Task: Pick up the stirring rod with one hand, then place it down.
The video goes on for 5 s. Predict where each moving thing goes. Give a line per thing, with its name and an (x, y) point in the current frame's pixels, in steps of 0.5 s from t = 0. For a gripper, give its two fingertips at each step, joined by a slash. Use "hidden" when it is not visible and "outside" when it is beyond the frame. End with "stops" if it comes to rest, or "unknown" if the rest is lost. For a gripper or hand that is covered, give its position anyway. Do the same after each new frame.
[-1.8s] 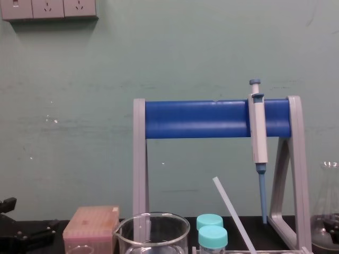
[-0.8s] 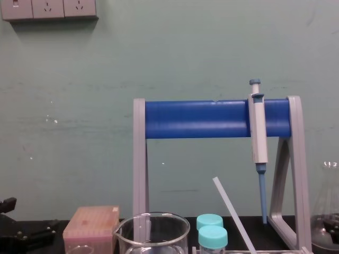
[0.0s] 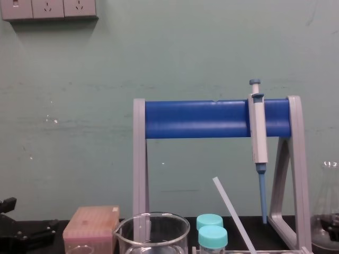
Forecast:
white stirring rod: (251, 247) (251, 247) (251, 247) (251, 247) (251, 247) (251, 247) (251, 247) (250, 247) (250, 222) (265, 157) (285, 116)
right black gripper: (322, 223)/(338, 204) (278, 206)/(302, 189) (232, 208)/(259, 190) (207, 214)/(234, 196) (197, 214)/(224, 196) (197, 212)/(220, 197) (204, 209)/(216, 200) (211, 206)/(215, 202) (219, 176)/(222, 173) (242, 108)/(245, 105) (266, 65)/(270, 62)

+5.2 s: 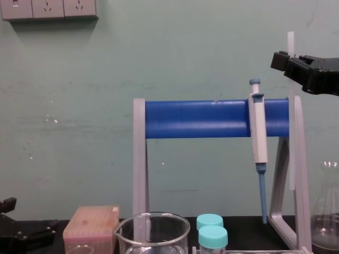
white stirring rod: (292, 111) (293, 114) (292, 116) (291, 117) (289, 118) (282, 130) (272, 160) (263, 184) (256, 205) (255, 233) (255, 242)
right black gripper: (274, 61)/(277, 58) (274, 64)/(277, 61) (274, 66)/(277, 63) (273, 67)/(276, 65) (271, 68)/(274, 66) (263, 80)/(266, 77) (250, 109)/(253, 107) (239, 133)/(242, 130) (230, 155)/(234, 152) (227, 184)/(230, 181) (226, 194)/(229, 190)

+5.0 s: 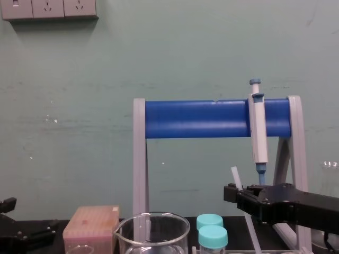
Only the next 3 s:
right black gripper: (226, 194)/(229, 190) (220, 196)/(232, 188) (215, 198)/(236, 186) (258, 198)/(287, 183) (313, 203)/(338, 187) (325, 216)/(338, 198) (325, 215)/(338, 197)

